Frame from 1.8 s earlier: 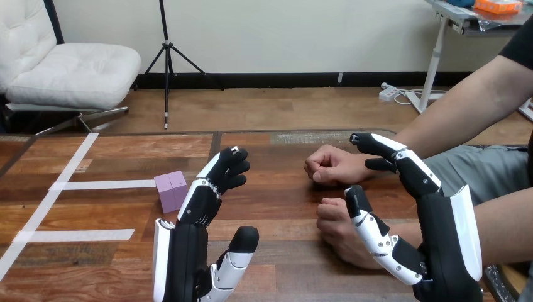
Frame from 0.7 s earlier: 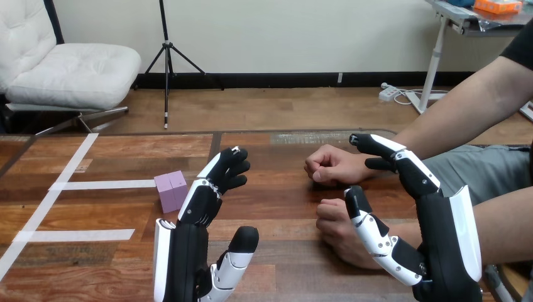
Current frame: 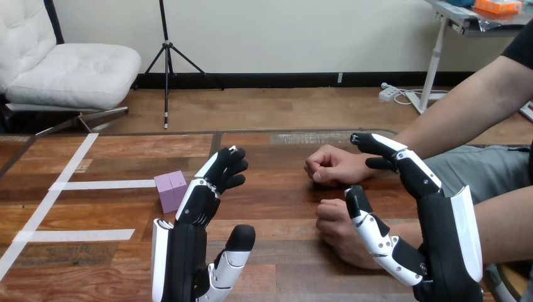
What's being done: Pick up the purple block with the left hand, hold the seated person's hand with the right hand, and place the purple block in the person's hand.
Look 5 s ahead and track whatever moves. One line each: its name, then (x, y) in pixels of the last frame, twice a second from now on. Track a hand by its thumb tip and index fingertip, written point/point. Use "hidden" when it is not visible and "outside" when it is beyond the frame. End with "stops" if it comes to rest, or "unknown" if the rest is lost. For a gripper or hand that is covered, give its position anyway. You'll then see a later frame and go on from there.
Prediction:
left robot hand: (246, 229)/(235, 149) (244, 224)/(231, 143) (243, 220)/(227, 136) (247, 214)/(227, 125) (236, 207)/(215, 117) (226, 202)/(204, 114) (224, 195)/(197, 108) (225, 189)/(191, 99) (229, 185)/(191, 93) (222, 180)/(184, 88) (218, 177)/(183, 84)

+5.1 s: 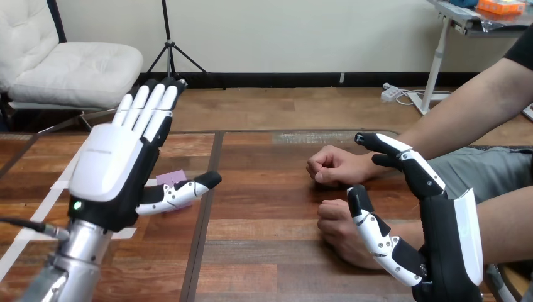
left robot hand: (217, 176)/(183, 83) (219, 176)/(190, 86) (220, 182)/(195, 97) (221, 189)/(199, 107) (222, 194)/(202, 114) (222, 200)/(203, 123) (223, 202)/(204, 127) (223, 197)/(203, 123) (222, 193)/(201, 121) (219, 192)/(197, 123) (220, 190)/(197, 123)

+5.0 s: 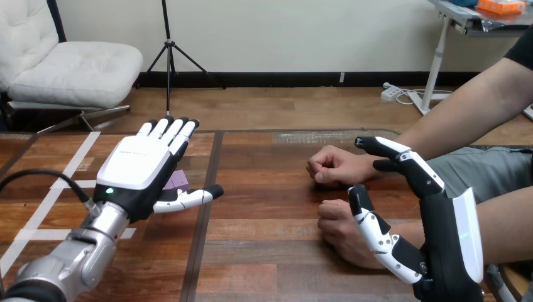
left robot hand: (220, 190)/(197, 123) (220, 183)/(197, 116) (222, 184)/(198, 118) (226, 190)/(203, 126) (230, 194)/(207, 131) (234, 197)/(212, 135) (238, 200)/(215, 139) (241, 200)/(218, 139) (243, 200)/(219, 139) (240, 200)/(215, 140) (237, 198)/(209, 138)

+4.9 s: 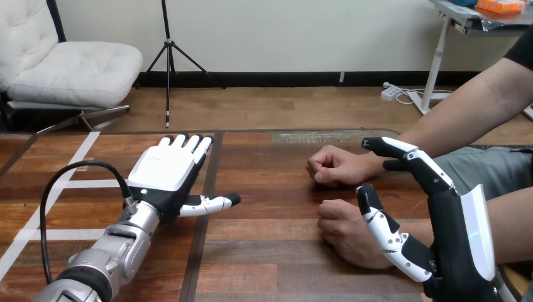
left robot hand: (237, 198)/(210, 138) (235, 197)/(207, 138) (232, 193)/(202, 136) (231, 189)/(199, 134) (227, 188)/(193, 138) (224, 188)/(189, 140) (225, 191)/(191, 141) stops

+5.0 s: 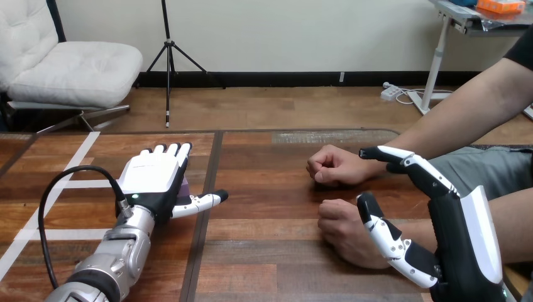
left robot hand: (225, 194)/(190, 145) (225, 194)/(191, 146) (224, 195)/(192, 146) (224, 195)/(193, 147) (222, 196)/(193, 149) (219, 198)/(192, 151) (218, 197)/(192, 151) (218, 197)/(192, 152) (216, 194)/(190, 151) (212, 189)/(188, 149) (202, 191)/(186, 154)

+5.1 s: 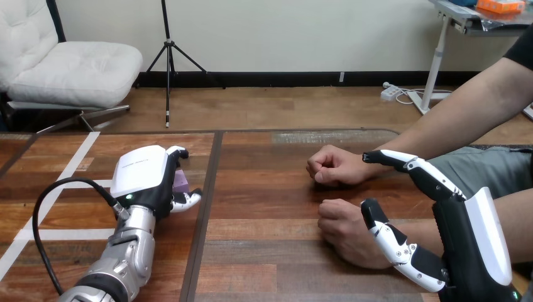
purple block: (172, 191) (170, 190) (168, 189) (168, 189) (168, 189) (168, 189) (170, 190) (175, 194) (179, 197) stops
left robot hand: (199, 191)/(186, 155) (193, 195)/(183, 156) (194, 198)/(181, 157) (199, 201)/(180, 155) (202, 201)/(175, 157) (203, 200)/(177, 158) (202, 198)/(178, 160) (193, 194)/(179, 164) stops

